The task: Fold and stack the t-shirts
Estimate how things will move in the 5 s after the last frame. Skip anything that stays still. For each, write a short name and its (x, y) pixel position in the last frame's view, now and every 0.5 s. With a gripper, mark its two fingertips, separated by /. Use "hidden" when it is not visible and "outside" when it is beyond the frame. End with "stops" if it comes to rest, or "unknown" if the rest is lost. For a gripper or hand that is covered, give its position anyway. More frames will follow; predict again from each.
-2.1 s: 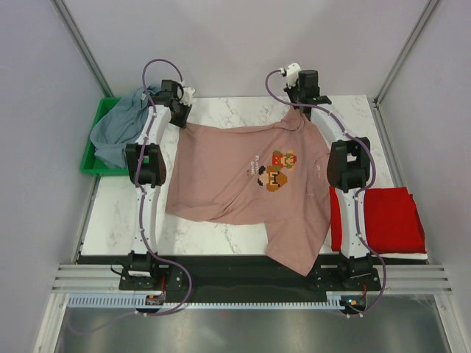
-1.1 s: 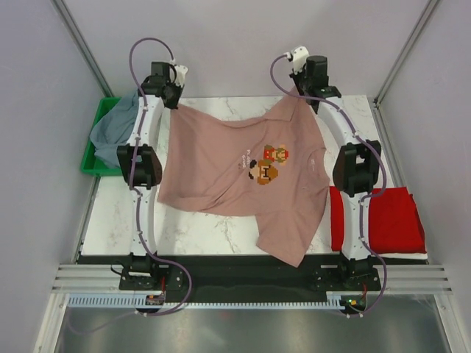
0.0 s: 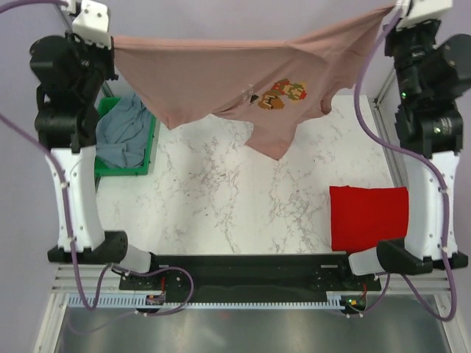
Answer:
pink t-shirt with pixel print: (251, 83) (255, 136) (257, 186) (256, 202) (254, 183) (254, 177) stops
robot's left gripper: (108, 44)/(108, 44) (61, 82)/(61, 82) (140, 103)/(140, 103) (178, 137)/(178, 137) (176, 120)/(176, 121) (163, 106)/(174, 109) (177, 183)/(183, 184) (170, 209)/(180, 210) (172, 212)/(179, 213) (179, 217)/(181, 218) (180, 220)/(180, 220)
robot's right gripper: (400, 2)/(400, 2) outside (377, 53)/(377, 53) (307, 109)/(307, 109) (304, 87)/(304, 87) (298, 88)/(308, 81) (302, 88)/(315, 80) (297, 139)/(308, 130) (299, 146)/(309, 137) (300, 148)/(310, 140) (300, 150)/(310, 141)

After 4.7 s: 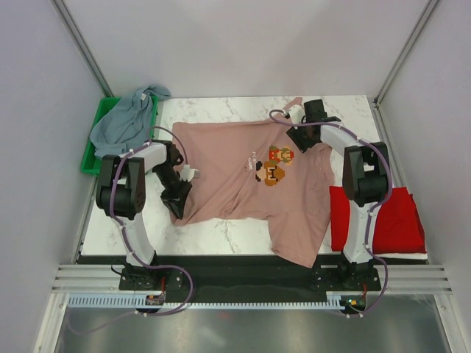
pink t-shirt with pixel print: (254, 177) (254, 177) (254, 176) (255, 175) (255, 174) (255, 174) (254, 170) (252, 165) (252, 166) (252, 172) (249, 185)
robot's left gripper: (180, 218)/(182, 218) (177, 218)/(177, 218) (166, 222)/(166, 222) (162, 191)/(167, 192) (174, 153)/(179, 154) (178, 151)/(184, 152) (173, 142)/(182, 143) (168, 127)/(174, 128) (191, 160)/(191, 160) (188, 187)/(188, 187) (179, 195)/(179, 195)
robot's right gripper: (300, 149)/(310, 140) (301, 150)/(311, 141) (303, 144)/(313, 136) (303, 143)/(313, 135) (304, 138)/(315, 130) (317, 144)/(329, 136) (315, 133)/(326, 126) (313, 133)/(325, 126) (307, 157)/(315, 152) (312, 174)/(315, 171) (318, 190)/(323, 185)

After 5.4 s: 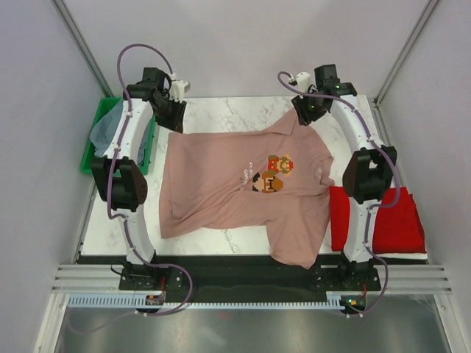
robot's left gripper: (177, 130)/(182, 132) (184, 140)/(189, 141) (188, 150)/(192, 151) (199, 152)/(203, 153) (198, 153)/(202, 154) (202, 154)/(206, 155) (205, 155)/(209, 157) (206, 157)/(210, 159) (194, 137)/(198, 140) (178, 129)/(184, 131) (171, 131)/(178, 133)
robot's right gripper: (299, 124)/(307, 118) (291, 120)/(298, 117) (293, 108)/(301, 106) (293, 111)/(301, 109) (294, 107)/(299, 107) (295, 103)/(299, 103) (297, 104)/(300, 104) (295, 105)/(296, 105) (294, 99)/(294, 99) (308, 61)/(308, 61) (300, 88)/(306, 87)

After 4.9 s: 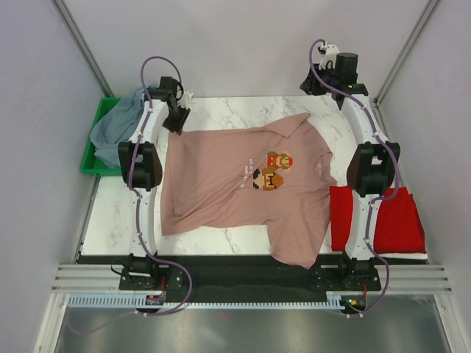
robot's left gripper: (174, 132)/(180, 134) (165, 132)/(171, 134) (168, 132)/(173, 134) (167, 130)/(173, 131) (169, 131)/(174, 133) (170, 134)/(174, 135) (167, 135)/(169, 136) (165, 136)/(166, 136) (167, 137)/(167, 137) (176, 142)/(176, 142) (177, 146)/(177, 146)
robot's right gripper: (301, 87)/(305, 86) (295, 96)/(300, 95) (290, 99)/(296, 97) (292, 100)/(298, 98) (292, 101)/(298, 99) (293, 102)/(299, 100) (292, 104)/(298, 102) (293, 105)/(298, 103) (294, 122)/(301, 120) (294, 112)/(302, 111) (297, 112)/(304, 112)

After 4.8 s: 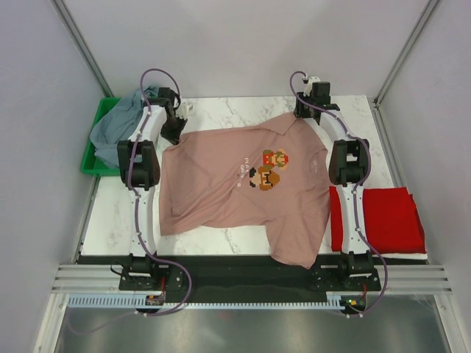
pink t-shirt with pixel print: (249, 185) (249, 185) (249, 183) (252, 127) (250, 107) (254, 135) (260, 171) (260, 179) (256, 178) (252, 177) (250, 173)
robot's left gripper: (177, 145)/(177, 145) (177, 146)/(177, 146) (172, 142)/(172, 142) (152, 92)/(152, 92) (133, 72)/(133, 72) (88, 88)/(88, 88) (68, 101)/(68, 101) (143, 103)/(143, 103) (182, 137)/(182, 137) (174, 123)/(174, 123) (170, 113)/(170, 113)
robot's right gripper: (295, 113)/(302, 112) (299, 113)/(302, 112) (302, 109)/(302, 109) (348, 40)/(348, 40) (371, 34)/(371, 34) (432, 51)/(432, 51) outside (381, 69)/(381, 69) (323, 109)/(323, 109) (309, 97)/(309, 97) (310, 89)/(310, 89)

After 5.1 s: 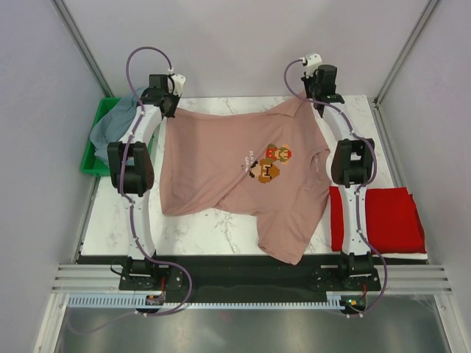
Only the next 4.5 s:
pink t-shirt with pixel print: (250, 172) (250, 169) (249, 169) (249, 170) (249, 173) (249, 181) (249, 185) (249, 188) stops
robot's left gripper: (170, 111)/(170, 111) (170, 107)/(170, 107) (171, 107)/(171, 107) (172, 111)/(172, 111) (169, 109)/(169, 109) (166, 126)/(166, 126) (166, 144)/(166, 144) (163, 154)/(163, 154) (160, 157)/(163, 158) (162, 139)/(167, 141)
robot's right gripper: (309, 85)/(309, 85) (310, 84)/(310, 84) (310, 86)/(310, 86) (315, 88)/(315, 88) (319, 101)/(319, 101) (321, 119)/(321, 119) (319, 143)/(319, 143) (316, 156)/(316, 156) (308, 160)/(317, 159) (309, 139)/(317, 138)

